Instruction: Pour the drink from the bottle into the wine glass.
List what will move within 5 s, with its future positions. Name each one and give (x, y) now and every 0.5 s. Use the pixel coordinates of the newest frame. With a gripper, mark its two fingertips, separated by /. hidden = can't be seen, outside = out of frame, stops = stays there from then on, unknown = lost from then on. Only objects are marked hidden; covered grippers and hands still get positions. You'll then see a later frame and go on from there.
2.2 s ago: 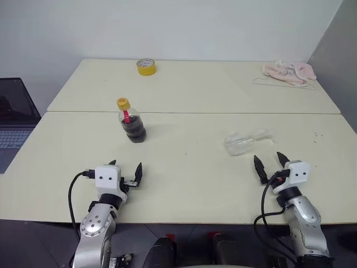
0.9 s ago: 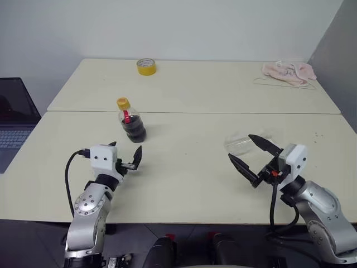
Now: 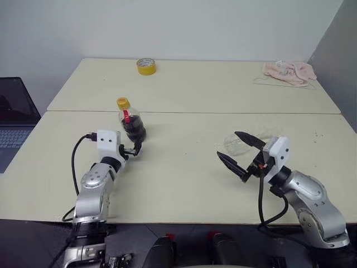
plastic bottle of dark drink: (132, 123) (133, 123) (133, 122) (134, 122) (152, 129) (170, 135) (173, 136) (175, 138) (177, 139) (180, 147) (177, 142)
yellow bottle cap: (123, 103) (124, 103) (126, 103) (127, 103) (150, 111) (174, 118) (178, 120) (181, 122) (182, 124) (183, 133) (179, 129)
left gripper: (118, 132)/(142, 136) (122, 127)/(143, 130) (124, 124)/(143, 127) (126, 121)/(143, 124) (145, 127)/(161, 132) (165, 133)/(179, 140) (167, 134)/(181, 141) (169, 136)/(183, 143) (171, 137)/(184, 145) (177, 143)/(188, 154) (173, 140)/(184, 150)
right gripper: (217, 151)/(234, 132) (214, 149)/(232, 130) (213, 148)/(230, 128) (211, 147)/(229, 127) (194, 137)/(212, 117) (174, 126)/(192, 106) (169, 126)/(187, 108) (169, 125)/(184, 110) (173, 124)/(180, 115) (175, 137)/(178, 124) (171, 137)/(180, 116)

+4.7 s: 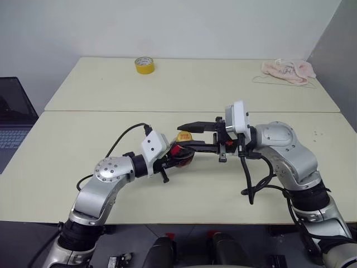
plastic bottle of dark drink: (182, 151) (174, 136) (171, 136) (170, 135) (171, 138) (173, 159) (178, 156) (168, 133) stops
yellow bottle cap: (184, 138) (176, 123) (174, 124) (174, 122) (175, 124) (177, 148) (180, 140) (171, 118) stops
left gripper: (180, 147)/(189, 159) (168, 136)/(181, 144) (165, 135)/(178, 142) (164, 134)/(178, 140) (166, 136)/(180, 143) (175, 154)/(182, 167) (175, 153)/(186, 166) (161, 132)/(175, 139) stops
right gripper: (176, 143)/(177, 128) (168, 133)/(182, 108) (163, 130)/(180, 107) (165, 125)/(176, 111) (167, 127)/(173, 116) (171, 156)/(170, 139) (173, 161)/(177, 131) (167, 126)/(182, 104) (166, 124)/(182, 103) (166, 122)/(183, 103) (166, 120)/(184, 102)

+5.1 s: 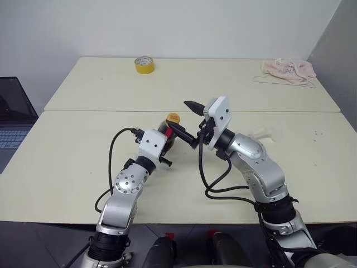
right gripper: (166, 120)/(184, 102) (166, 121)/(184, 102) (177, 125)/(193, 106) (171, 123)/(187, 103) (159, 119)/(176, 100) (163, 117)/(180, 99) (171, 120)/(189, 102) (188, 119)/(206, 103) (173, 118)/(190, 101) (169, 119)/(186, 101) (177, 122)/(193, 104)

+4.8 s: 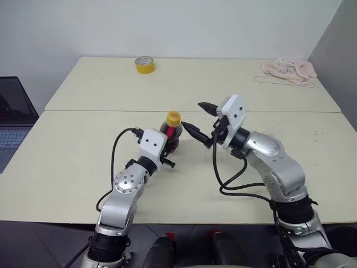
plastic bottle of dark drink: (171, 133) (171, 134) (172, 134) (172, 134) (180, 136) (180, 138) (177, 137) (180, 137) (175, 134) (158, 130) (134, 131)
yellow bottle cap: (173, 118) (174, 118) (174, 119) (175, 118) (181, 116) (188, 116) (205, 118) (261, 152) (271, 161) hidden hidden
left gripper: (163, 132)/(178, 138) (163, 132)/(178, 138) (163, 132)/(178, 138) (164, 132)/(178, 138) (177, 133)/(192, 142) (177, 134)/(193, 143) (174, 132)/(189, 141) (176, 134)/(191, 142) (169, 131)/(185, 138) (151, 128)/(167, 132) (126, 127)/(142, 130)
right gripper: (181, 122)/(197, 104) (171, 121)/(187, 103) (165, 125)/(181, 107) (167, 119)/(175, 111) (173, 119)/(180, 107) (181, 119)/(187, 108) (197, 121)/(204, 112) (254, 150)/(263, 147) (255, 158)/(271, 149) (224, 147)/(244, 129) (190, 146)/(205, 125)

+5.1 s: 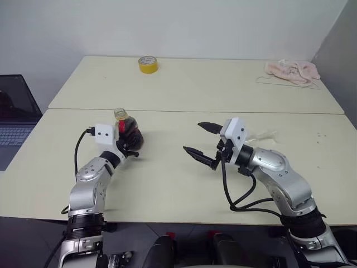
clear wine glass: (247, 142) (247, 142) (247, 142) (247, 142) (247, 142) (247, 142) (247, 142) (247, 139) (236, 126) (204, 129) (190, 137)
left gripper: (120, 127)/(137, 130) (121, 126)/(139, 130) (121, 132)/(144, 140) (124, 159)/(148, 166) (154, 152)/(174, 164) (184, 144)/(200, 162) (192, 143)/(208, 162) (191, 143)/(206, 162) (173, 150)/(190, 169) (158, 159)/(173, 179) (153, 162)/(168, 182)
right gripper: (183, 146)/(197, 124) (180, 154)/(193, 131) (180, 159)/(192, 134) (210, 160)/(224, 136) (235, 153)/(249, 131) (260, 147)/(273, 126) (261, 140)/(271, 120) (259, 135)/(264, 121) (247, 124)/(249, 116) (201, 139)/(205, 135) (180, 152)/(189, 146)

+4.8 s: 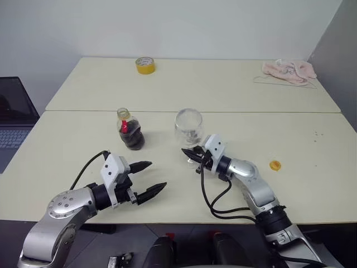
plastic bottle of dark drink: (131, 131) (131, 131) (131, 131) (131, 131) (131, 131) (131, 131) (131, 131) (131, 130) (132, 130) (143, 118) (164, 102)
clear wine glass: (189, 135) (191, 140) (192, 144) stops
left gripper: (152, 162)/(167, 183) (155, 162)/(169, 182) (157, 160)/(171, 181) (156, 157)/(171, 176) (136, 149)/(158, 162) (115, 138)/(140, 146) (114, 130)/(139, 138) (118, 129)/(138, 136) (121, 128)/(138, 134) (135, 114)/(149, 123) (157, 95)/(167, 109)
right gripper: (181, 149)/(187, 146) (179, 157)/(190, 148) (179, 166)/(194, 150) (194, 173)/(206, 153) (209, 184)/(220, 158) (208, 192)/(217, 162) (204, 190)/(212, 160) (201, 185)/(211, 155) (199, 180)/(209, 150) (203, 172)/(215, 144) (206, 162)/(220, 137)

